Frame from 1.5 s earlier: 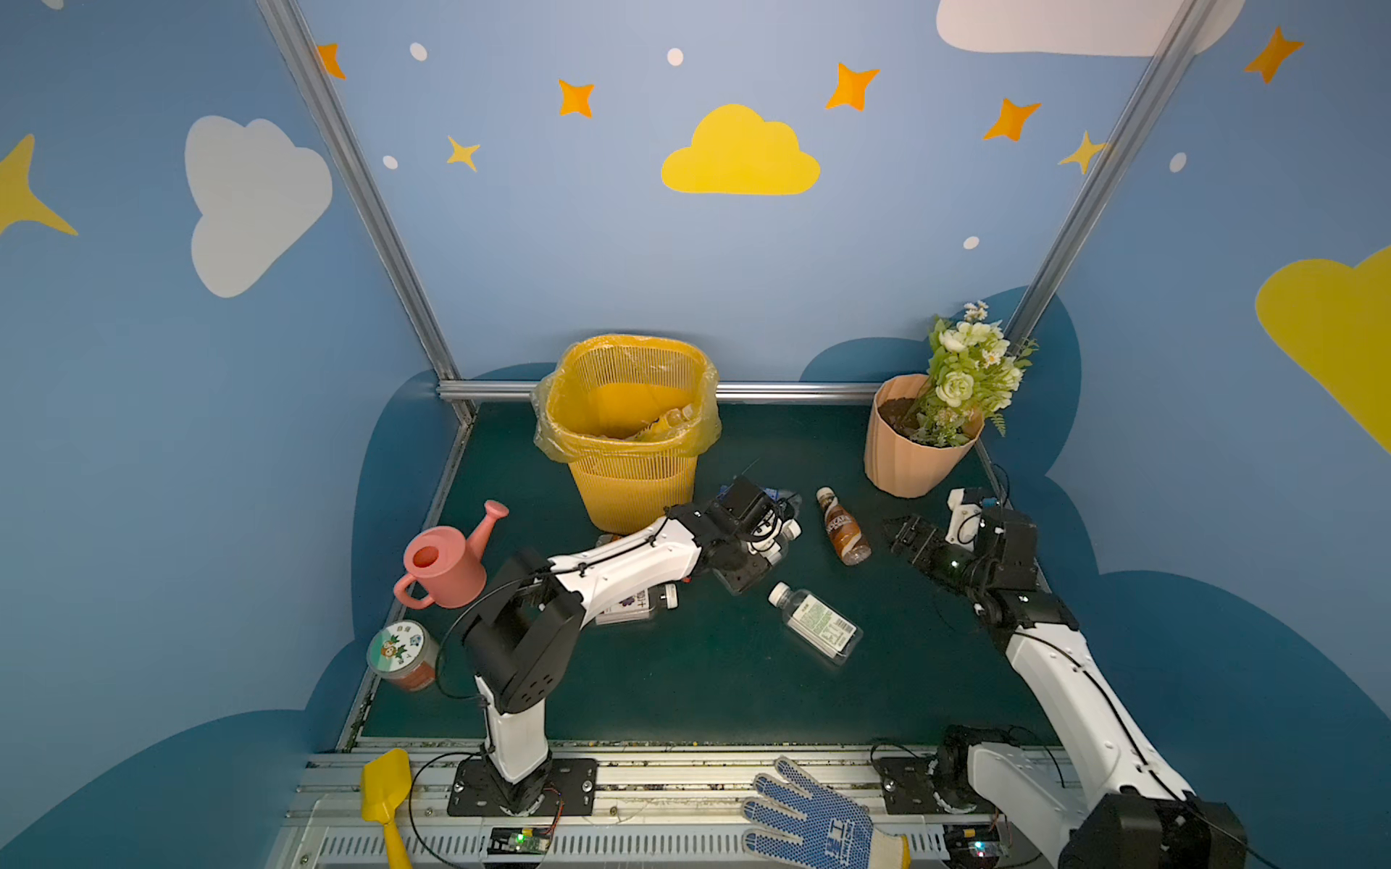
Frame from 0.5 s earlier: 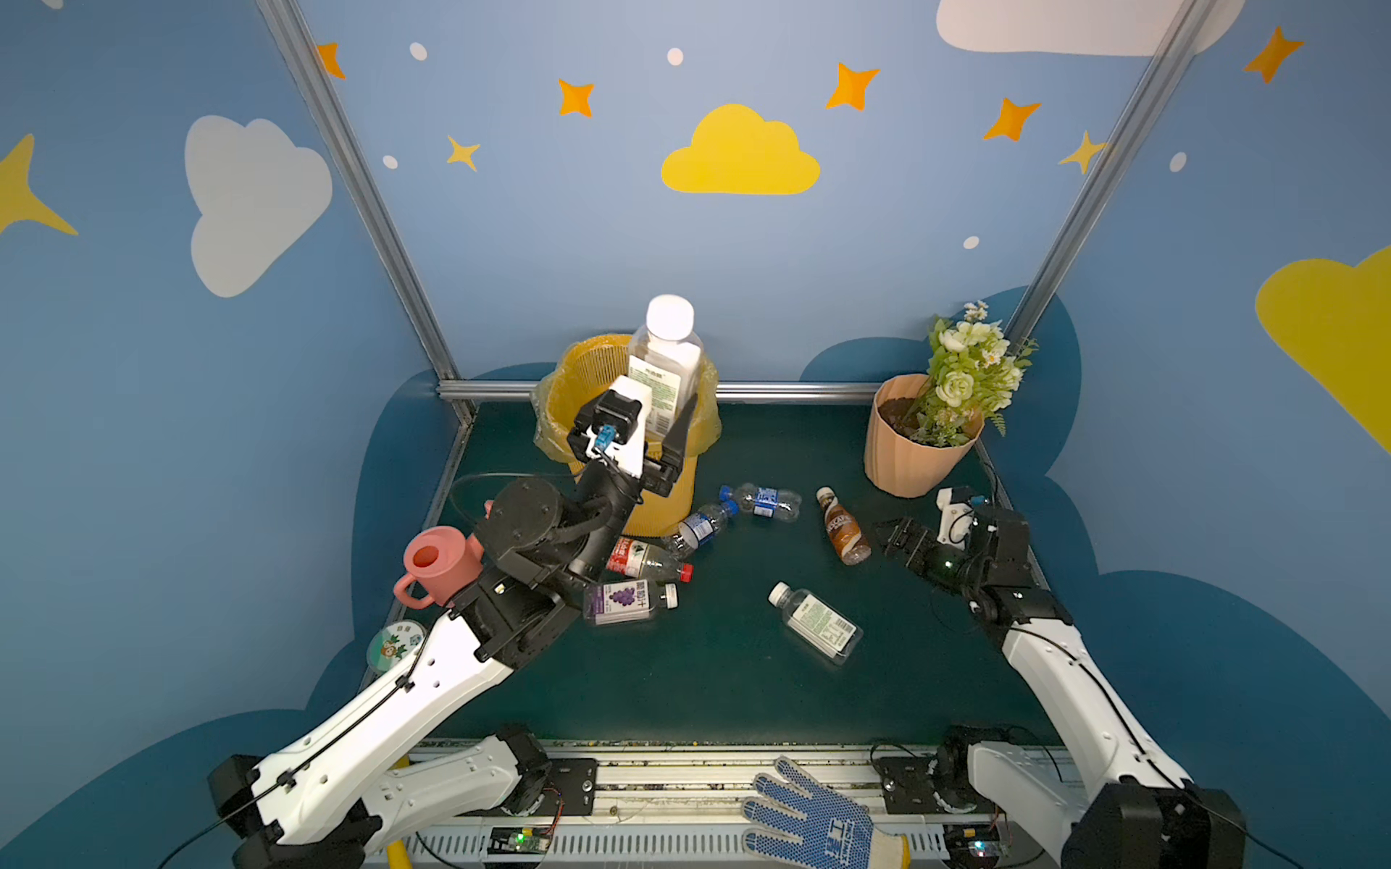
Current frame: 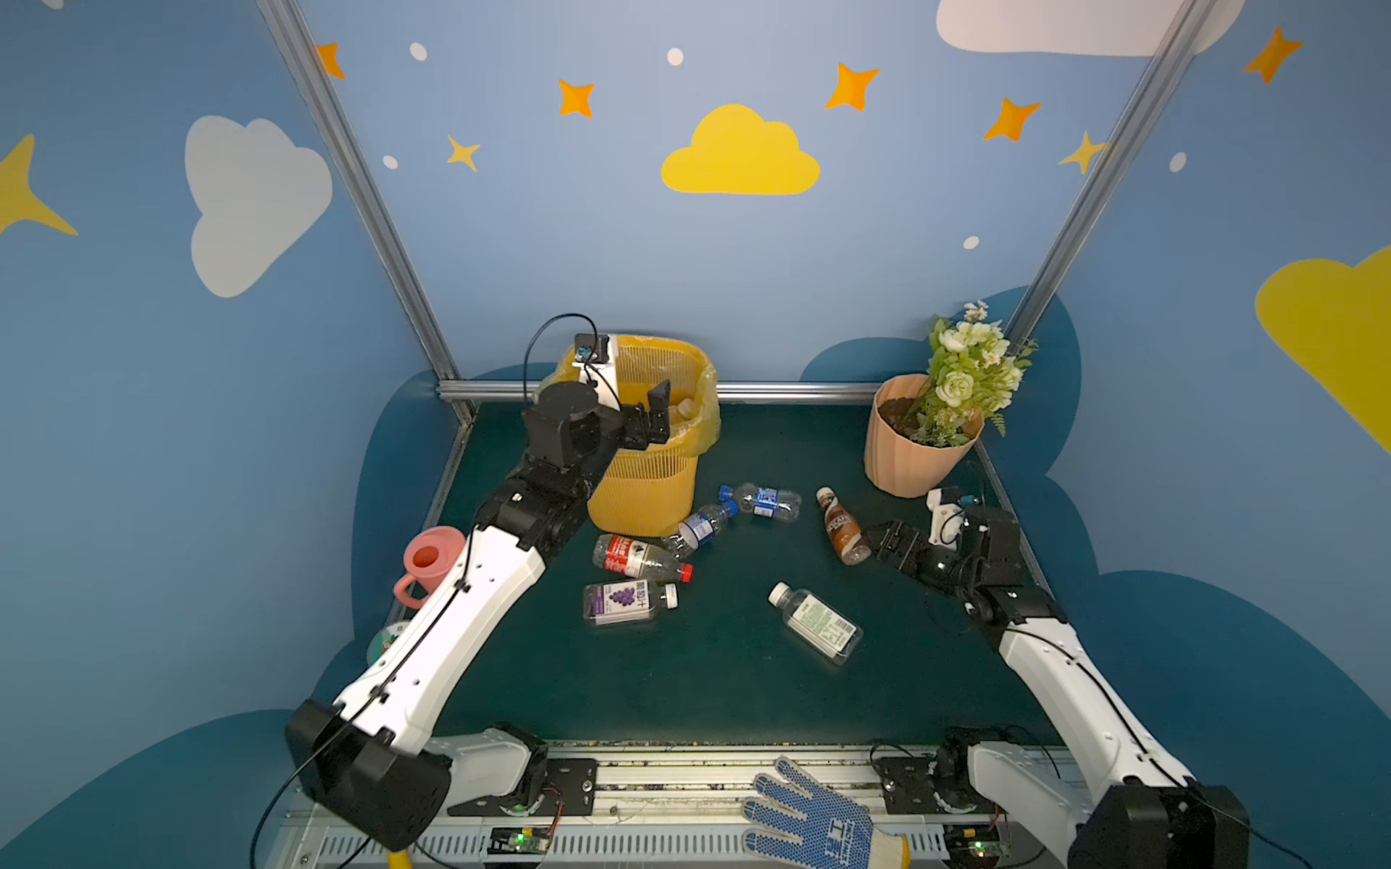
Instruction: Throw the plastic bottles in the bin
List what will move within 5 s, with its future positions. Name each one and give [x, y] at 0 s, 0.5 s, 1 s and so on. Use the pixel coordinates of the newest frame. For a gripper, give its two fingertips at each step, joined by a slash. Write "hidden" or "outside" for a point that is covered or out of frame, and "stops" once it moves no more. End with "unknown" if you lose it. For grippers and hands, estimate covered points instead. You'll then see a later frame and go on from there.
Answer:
clear square bottle with white cap: [817, 624] [817, 624] [817, 624] [817, 624] [817, 624] [814, 625] [811, 596] [807, 510] [785, 396] [654, 358] [618, 409]
robot's left gripper: [597, 373]/[661, 382] [548, 383]/[621, 389] [541, 445]/[608, 442] [552, 453]/[616, 449] [551, 452]/[615, 448] [548, 453]/[612, 449] [540, 461]/[605, 455] [522, 484]/[587, 473] [511, 524]/[574, 508] [518, 545]/[579, 528] [547, 557]/[609, 549]
robot's right gripper: [865, 530]/[900, 549] [849, 524]/[887, 535] [801, 556]/[841, 547] [793, 611]/[832, 592] [793, 636]/[830, 614] [795, 633]/[819, 613] [788, 621]/[811, 602] [791, 516]/[819, 500] [788, 373]/[818, 356] [646, 344]/[674, 328] [729, 338]/[774, 309]

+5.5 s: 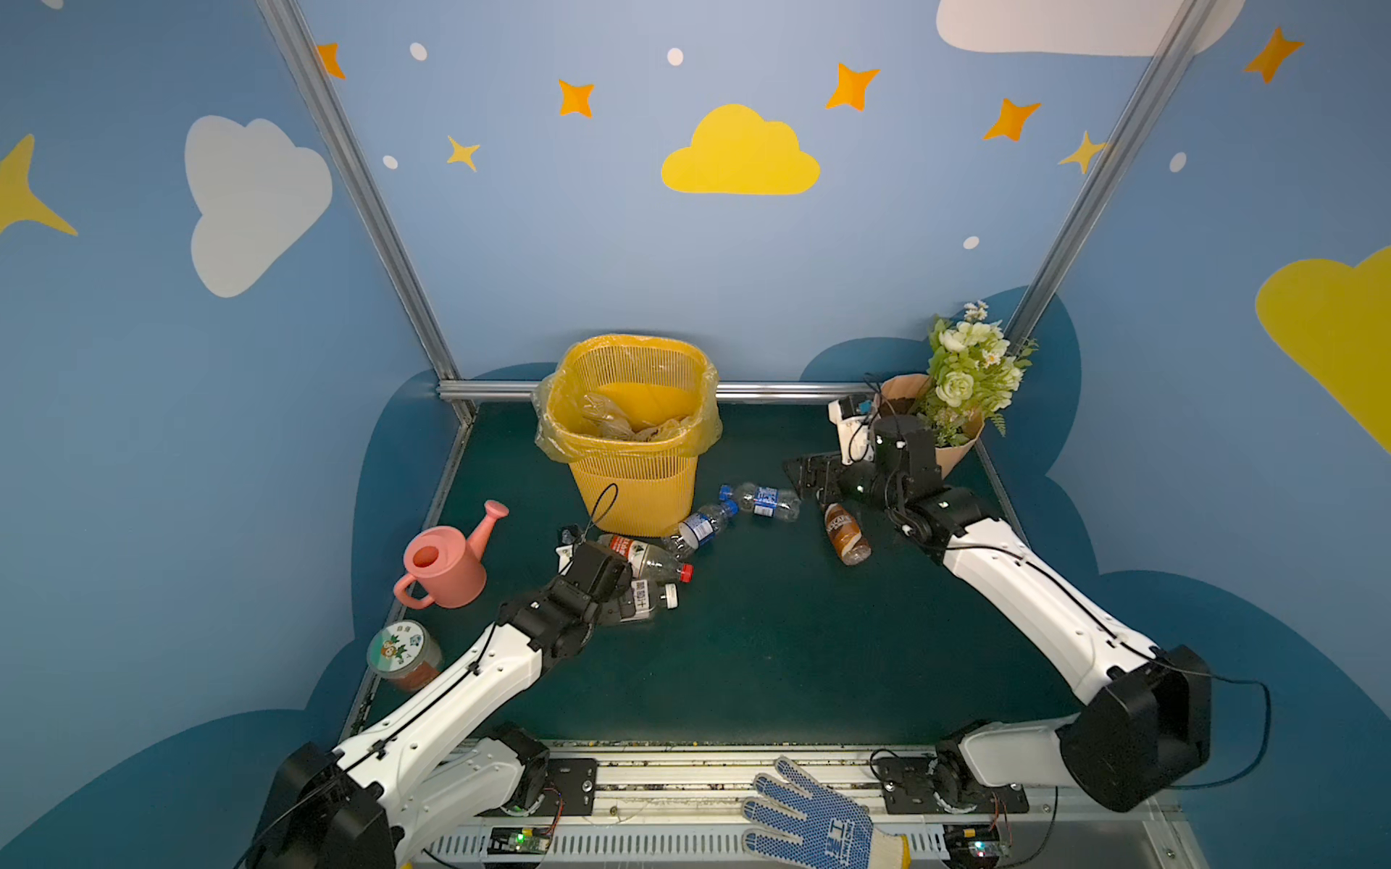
bottle with purple grape label: [628, 602] [628, 602] [640, 602] [656, 602] [661, 604] [661, 608] [664, 616] [672, 616] [684, 600] [682, 536] [625, 423]
robot's left gripper: [564, 595]/[621, 587] [573, 592]/[626, 579] [589, 602]/[641, 592] [620, 610]/[670, 604] [604, 588]/[658, 590] [627, 582]/[677, 592] [644, 605]/[692, 620] [655, 613]/[691, 629] [667, 608]/[697, 622] [683, 527]/[715, 544] [609, 401]/[659, 426]
robot's right gripper: [783, 462]/[826, 455] [805, 487]/[848, 486] [809, 489]/[852, 490] [809, 493]/[851, 496] [809, 496]/[851, 499] [815, 497]/[857, 500] [813, 499]/[855, 502] [815, 501]/[857, 505] [816, 504]/[857, 509] [821, 508]/[863, 515] [825, 509]/[867, 517]

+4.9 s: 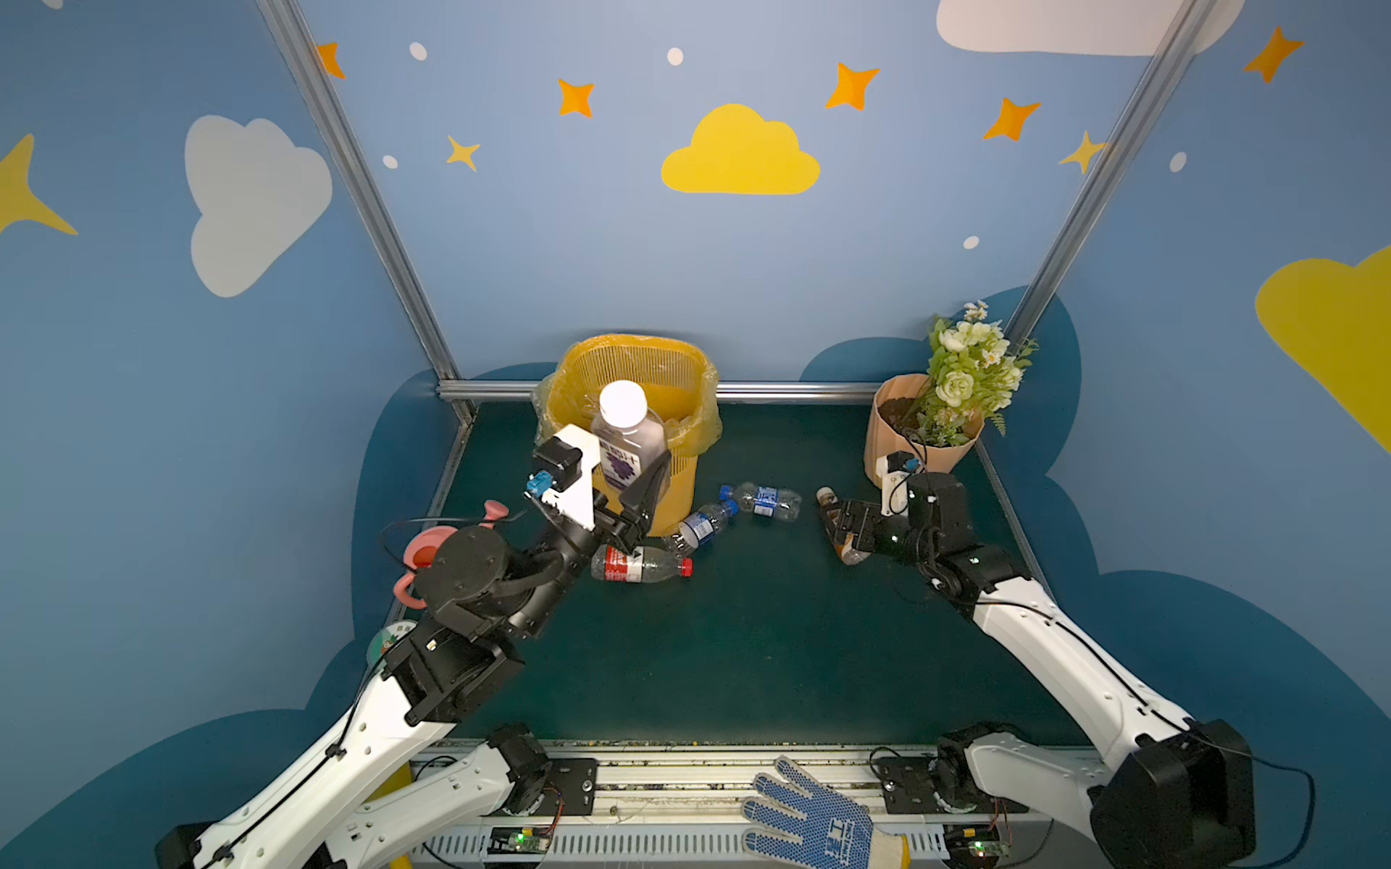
bottle with purple grape label: [626, 445] [622, 332] [629, 411] stops
brown coffee bottle: [843, 528] [843, 528] [843, 528] [843, 528] [843, 528] [843, 528] [841, 528] [845, 502] [849, 423] [767, 340] [634, 367]
robot's left gripper: [620, 426]/[666, 451] [601, 329]/[648, 337] [554, 354]/[627, 363] [556, 452]/[620, 453] [548, 527]/[603, 511] [547, 553]/[598, 530] [547, 556]/[597, 533] [549, 558]/[600, 534] [547, 577]/[596, 551] [550, 585]/[597, 557] [551, 597]/[596, 565]
robot's right gripper: [825, 509]/[867, 517] [829, 507]/[872, 514] [836, 506]/[879, 514] [834, 518]/[879, 523] [828, 515]/[867, 516] [825, 528]/[861, 527] [828, 541]/[854, 539] [832, 517]/[855, 515] [857, 437]/[881, 435] [792, 355]/[806, 350] [663, 379]/[698, 370]

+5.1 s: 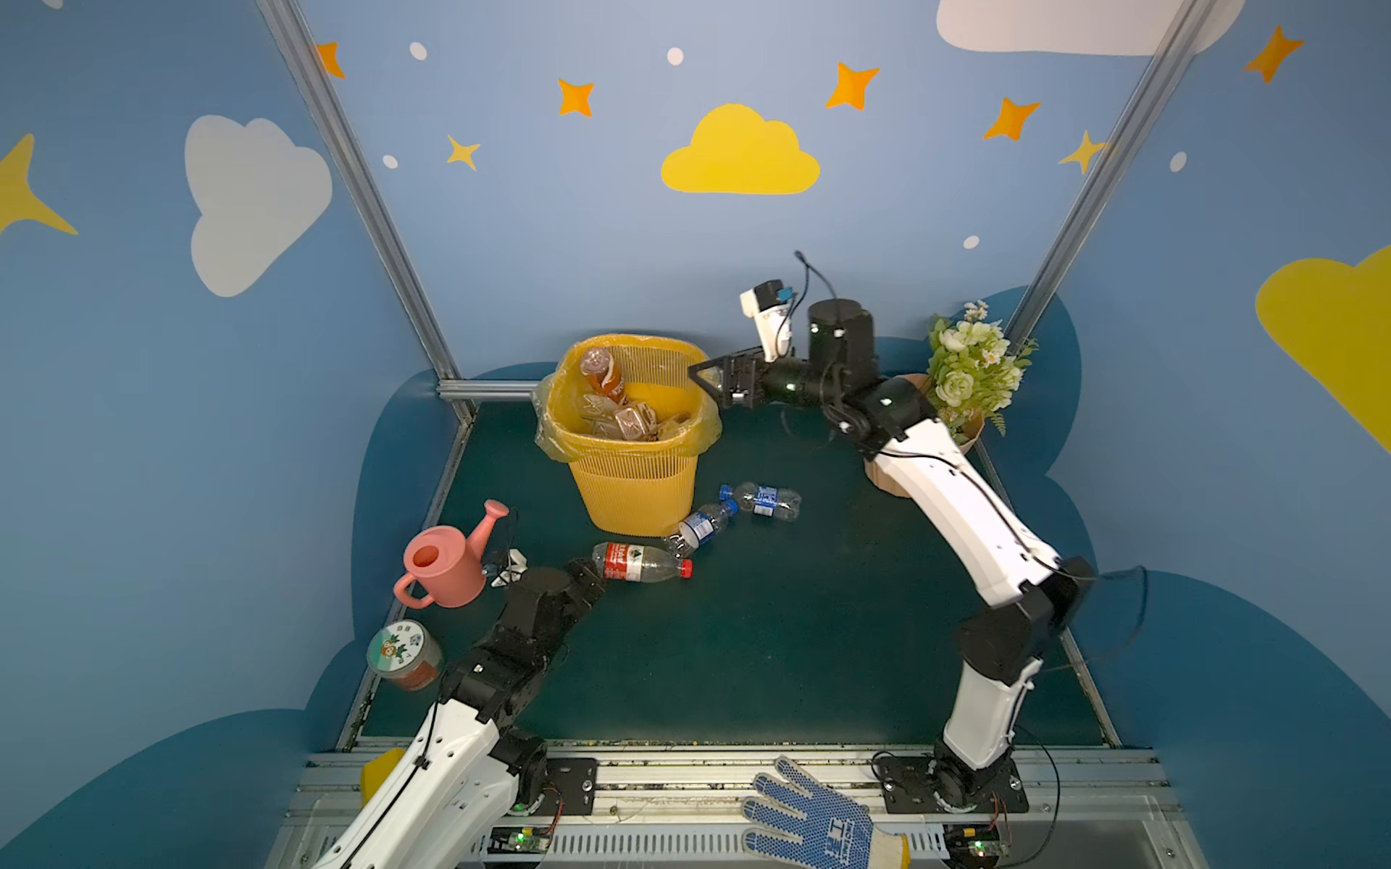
bottle with red label and cap: [641, 563] [641, 563] [641, 563] [641, 563] [643, 563] [643, 565] [610, 561] [576, 558] [574, 468] [602, 362] [667, 424]
robot's left gripper: [551, 599]/[593, 565] [569, 596]/[602, 555] [603, 600]/[625, 553] [616, 596]/[633, 553] [614, 590]/[632, 549] [623, 577]/[638, 541] [610, 593]/[623, 565] [570, 572]/[585, 546] [475, 464]/[506, 447] [586, 323]/[645, 320] [540, 328]/[615, 323]
robot's right gripper: [688, 371]/[725, 360] [770, 417]/[811, 407] [811, 485]/[851, 488] [823, 494]/[865, 501] [829, 500]/[872, 509] [838, 505]/[881, 514] stops

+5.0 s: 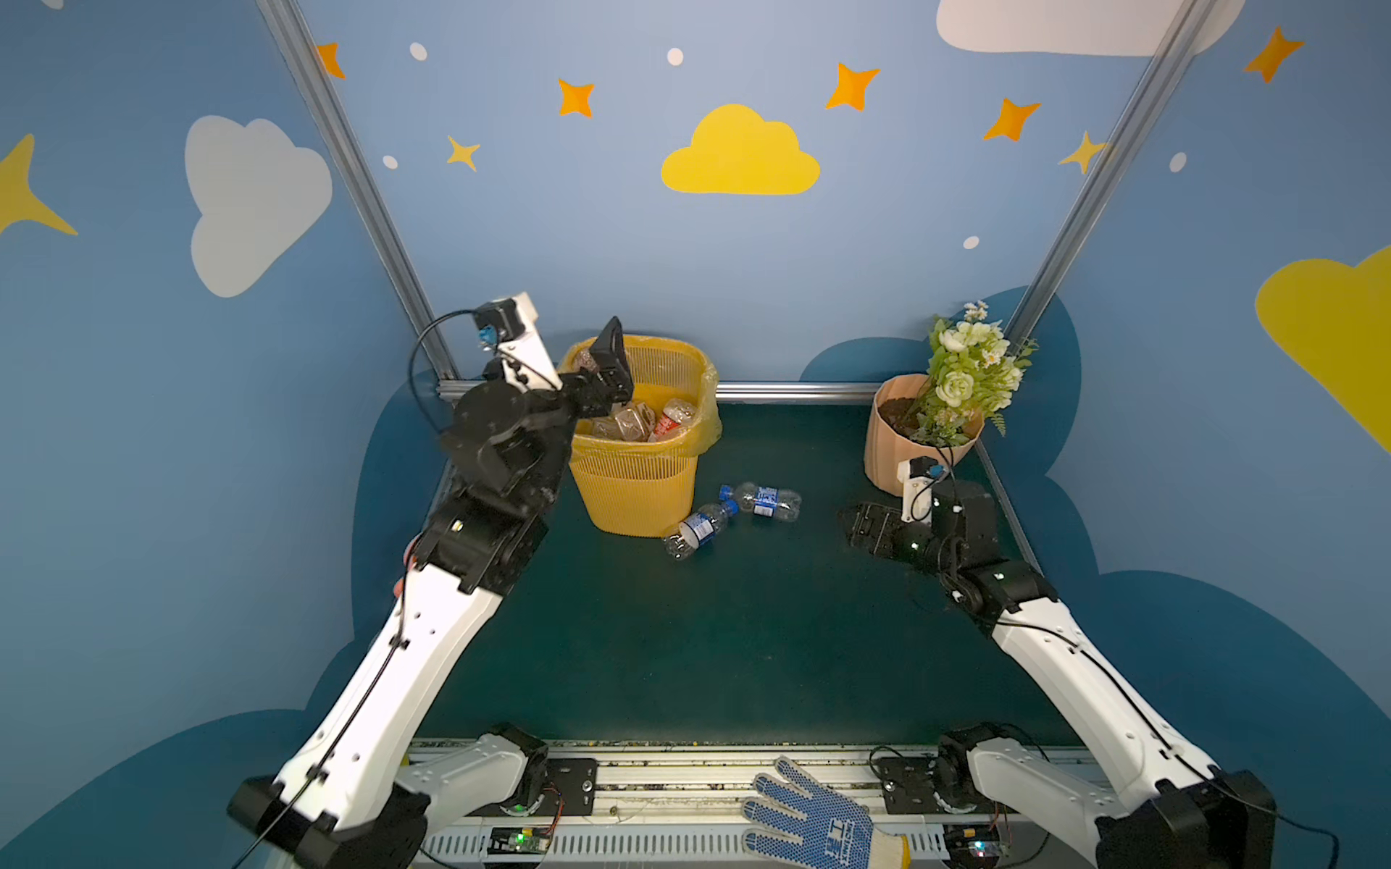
bottle with blue label and cap: [763, 502] [763, 502] [763, 502] [763, 502] [763, 502] [763, 502] [763, 502] [769, 500] [819, 411] [720, 415] [620, 419]
robot's left gripper: [540, 328]/[615, 323] [561, 453]/[626, 451] [600, 516]/[659, 513] [612, 535]/[669, 527] [600, 539]/[656, 529] [593, 543]/[649, 531] [587, 542]/[643, 530] [584, 542]/[639, 528] [578, 554]/[633, 537] stops
robot's right gripper: [841, 511]/[883, 521] [828, 515]/[868, 525] [814, 508]/[856, 508] [801, 508]/[840, 497] [774, 504]/[809, 484] [758, 506]/[787, 482] [760, 512]/[782, 493] [766, 514]/[783, 503] [804, 430]/[824, 424] [792, 339]/[808, 335] [676, 352]/[704, 345]

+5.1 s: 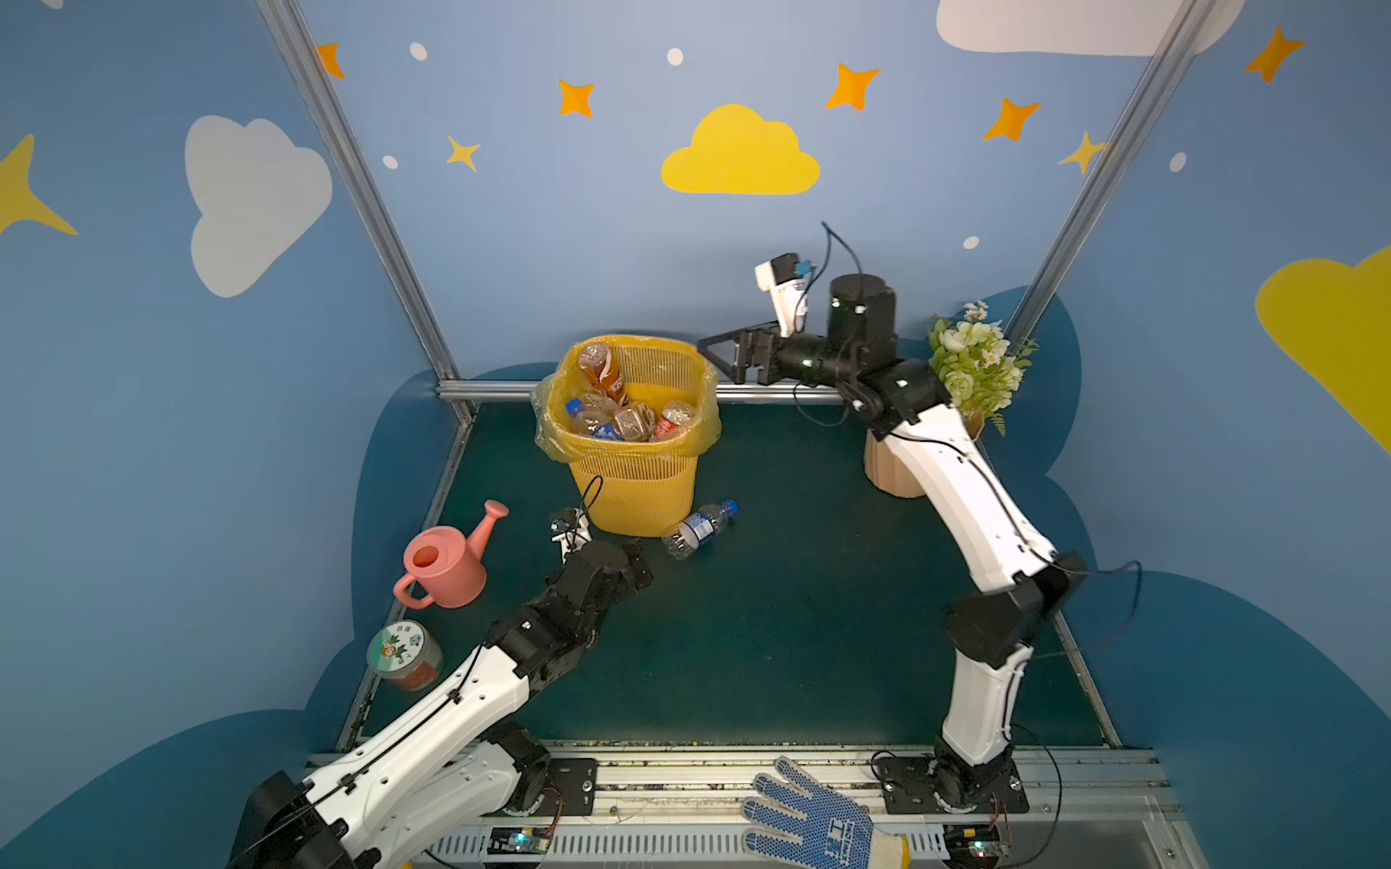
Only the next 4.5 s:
bottle with blue label and cap: [698, 528] [698, 528] [698, 528] hidden hidden hidden hidden hidden [711, 470] [673, 406]
robot's left gripper: [585, 561]/[640, 545] [612, 549]/[668, 544] [660, 544]/[712, 558] [689, 524]/[733, 550] [690, 519]/[728, 550] [690, 519]/[725, 546] [699, 547]/[735, 570] [711, 551]/[733, 563] [739, 501]/[766, 516] [676, 422]/[716, 442]
robot's right gripper: [698, 343]/[730, 335] [823, 393]/[866, 387] [842, 515]/[883, 529] [843, 531]/[882, 549] stops

